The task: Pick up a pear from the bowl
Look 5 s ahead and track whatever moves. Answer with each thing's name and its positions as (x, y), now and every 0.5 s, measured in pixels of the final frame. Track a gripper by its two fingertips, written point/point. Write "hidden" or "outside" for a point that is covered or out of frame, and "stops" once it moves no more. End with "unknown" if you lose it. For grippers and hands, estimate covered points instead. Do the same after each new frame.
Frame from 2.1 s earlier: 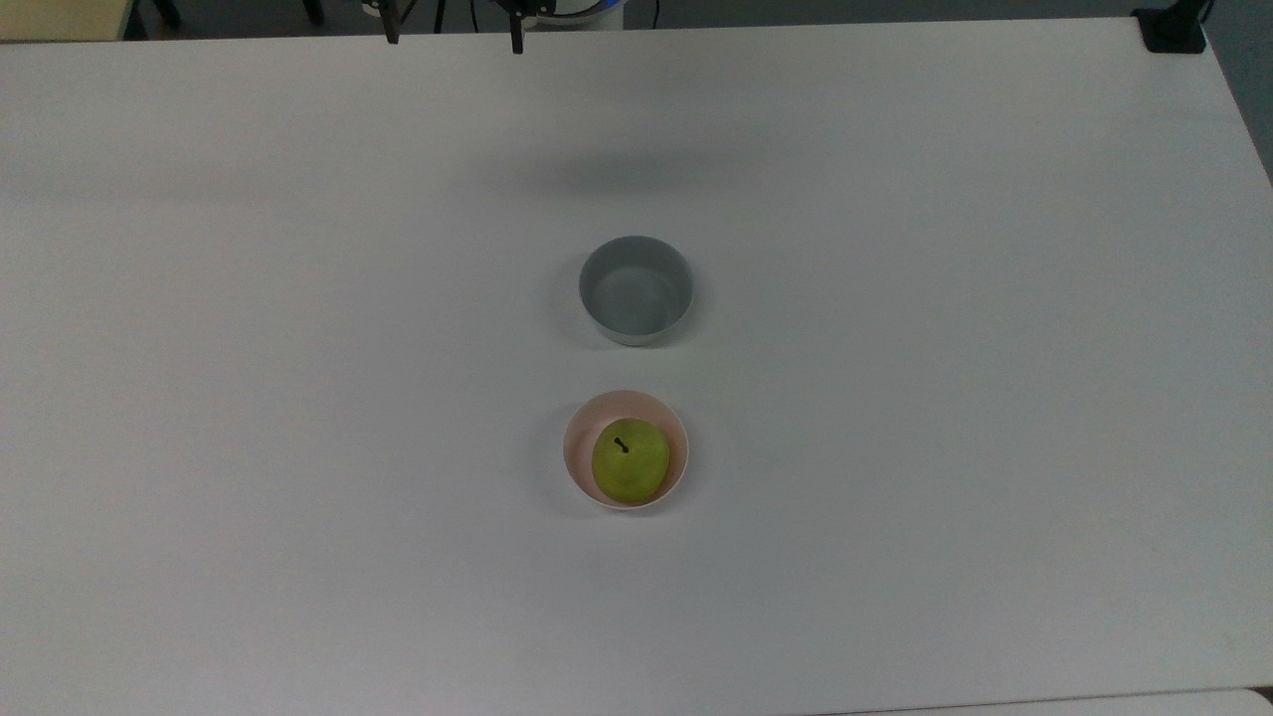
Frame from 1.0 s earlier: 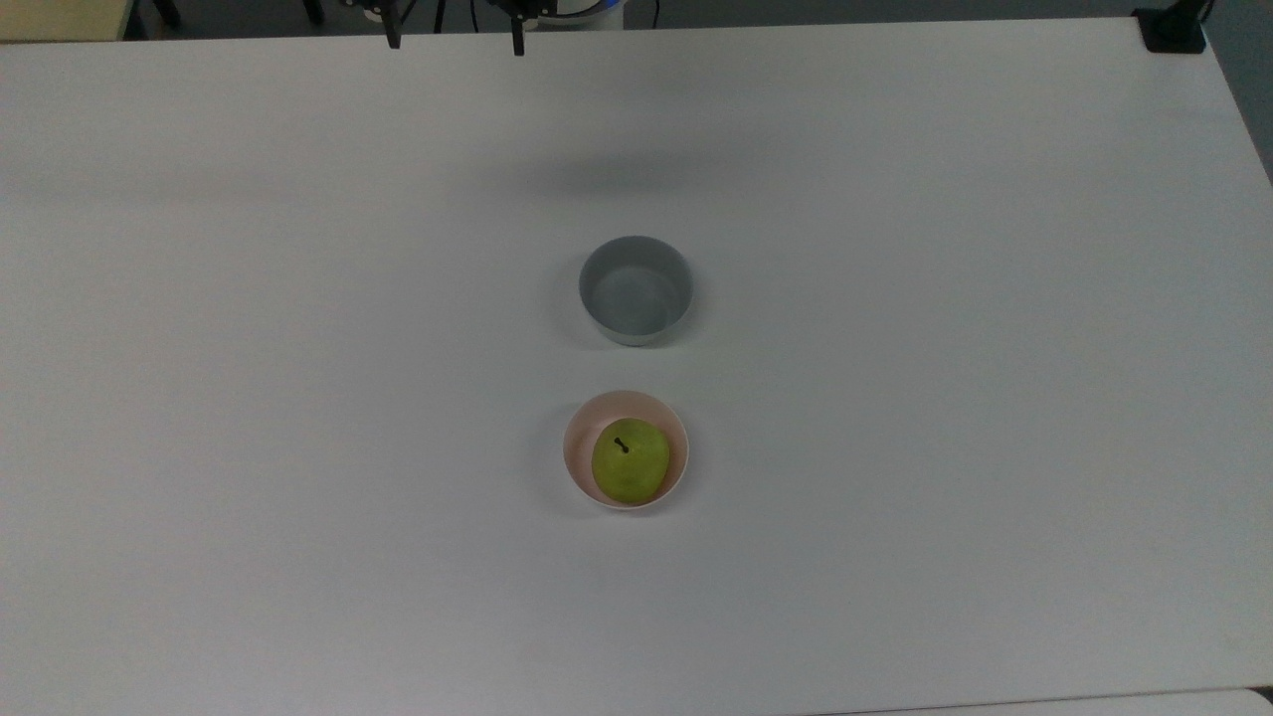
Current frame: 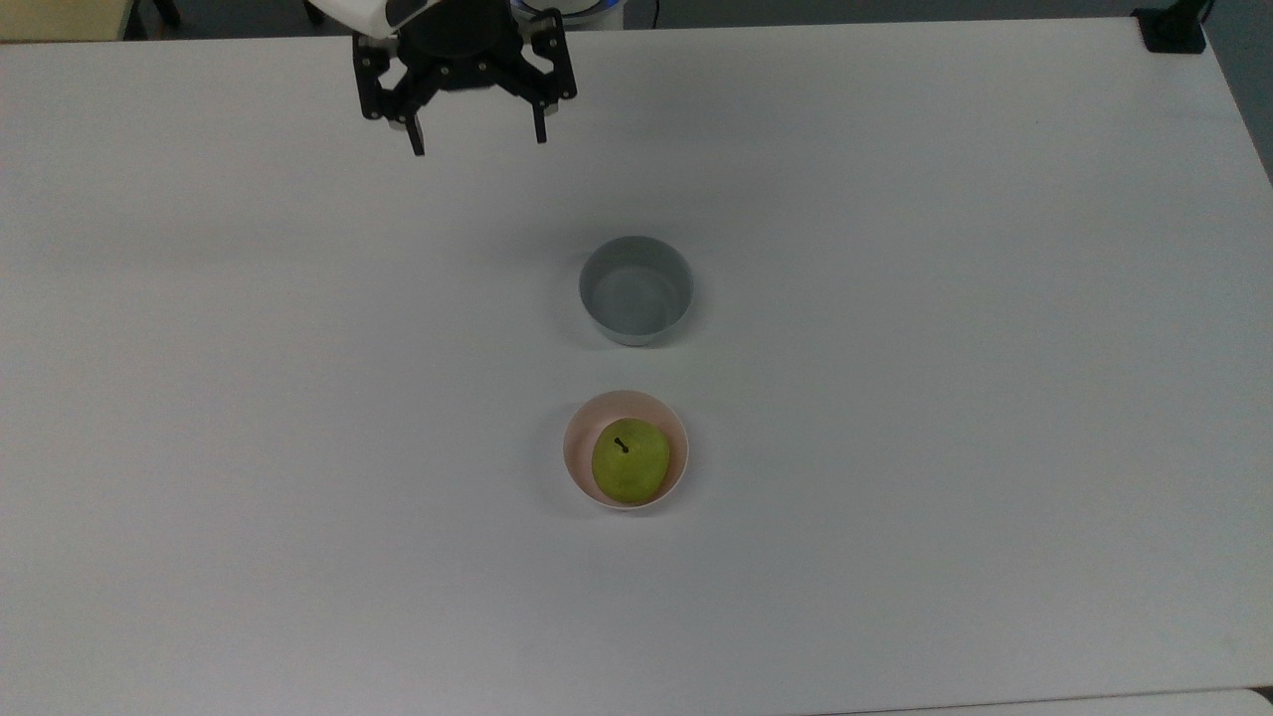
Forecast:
gripper: (422, 140)/(532, 129) (461, 243)/(566, 228) (525, 338)/(624, 324) (536, 398)/(633, 384) (545, 428)/(640, 415) (576, 453)/(669, 442) (581, 458)/(666, 447) (583, 460)/(667, 449) (590, 461)/(665, 451) (603, 462)/(670, 453) (603, 462)/(669, 453)

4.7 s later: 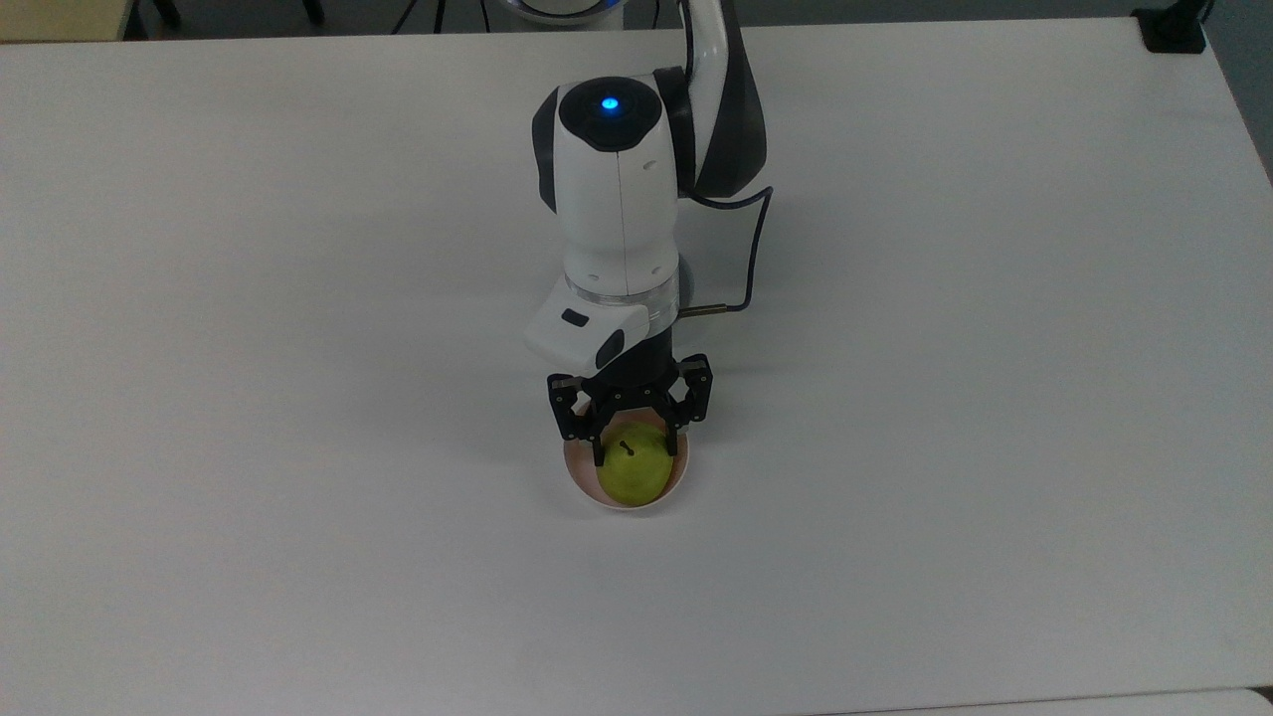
green pear: (636, 463) (632, 458) (623, 421) (593, 411) (498, 422) (427, 460) (426, 478) (431, 485) stops
gripper: (603, 462)/(670, 453) (600, 459)/(668, 449) (590, 414)/(660, 405) (567, 404)/(638, 397) (460, 411)/(532, 411) (388, 447)/(460, 451) (391, 470)/(461, 473) (394, 479)/(463, 482) (381, 475)/(473, 478) (371, 466)/(468, 470) (376, 368)/(483, 373)

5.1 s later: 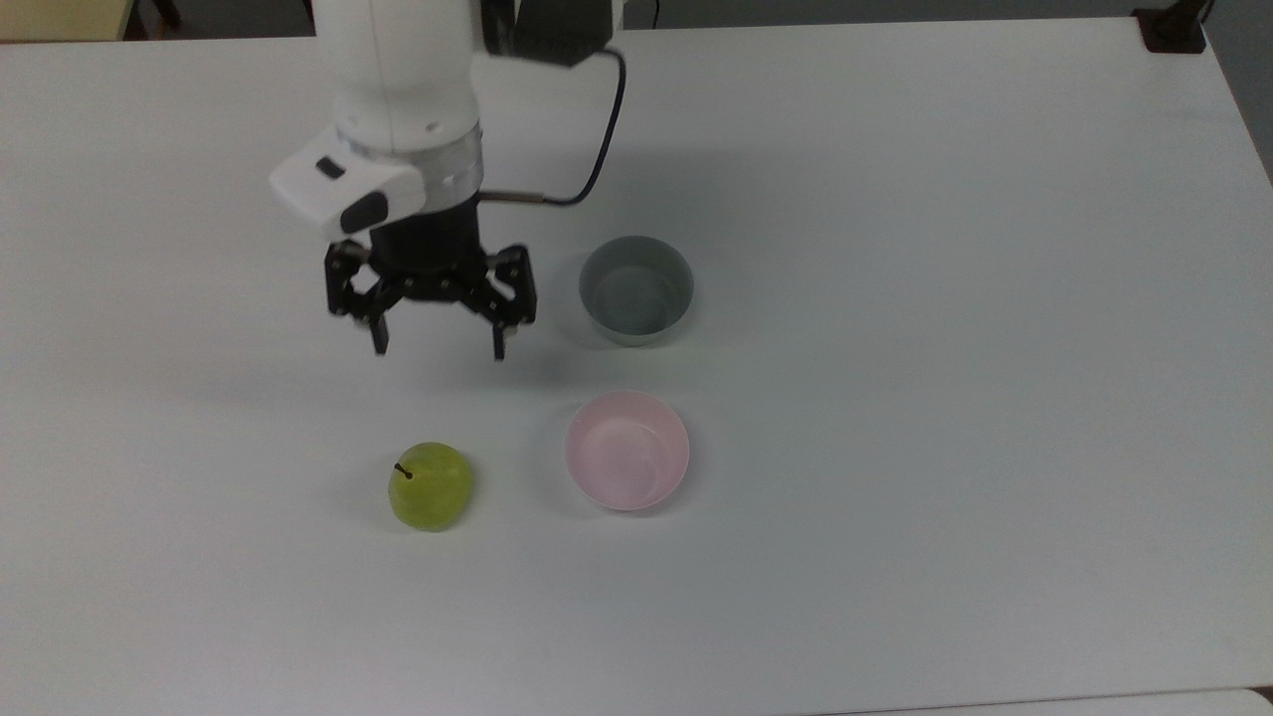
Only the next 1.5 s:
gripper: (384, 350)/(492, 355) (460, 190)/(570, 192) (461, 89)/(572, 93) (437, 48)/(550, 54)

